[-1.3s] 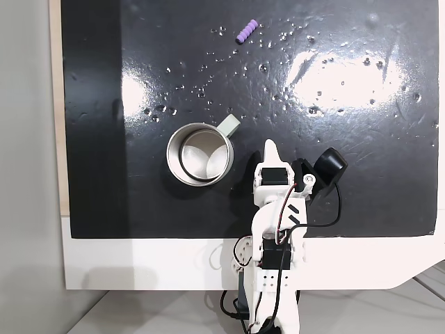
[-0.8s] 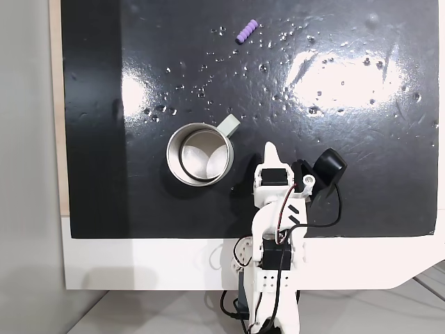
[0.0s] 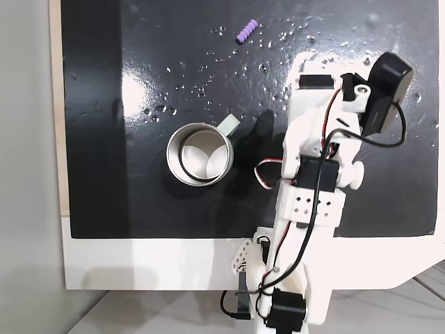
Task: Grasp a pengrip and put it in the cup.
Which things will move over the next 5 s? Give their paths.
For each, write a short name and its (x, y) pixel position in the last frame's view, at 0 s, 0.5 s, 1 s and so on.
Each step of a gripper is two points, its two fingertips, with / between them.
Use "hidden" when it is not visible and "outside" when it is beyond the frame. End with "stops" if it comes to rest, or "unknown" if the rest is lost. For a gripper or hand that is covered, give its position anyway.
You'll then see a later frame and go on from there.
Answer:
purple pen grip: (247, 31) (247, 31) (247, 31) hidden hidden hidden hidden hidden hidden (218, 94) hidden
gripper: (308, 69)/(308, 66) (308, 39)/(309, 11) (288, 23)/outside (258, 26)/(246, 3) (248, 37)/(237, 18) (248, 41)/(238, 30) (249, 47)/(246, 46) (250, 50)/(249, 50) (258, 37)/(257, 36) (202, 118)/(201, 118) (195, 169)/(195, 169)

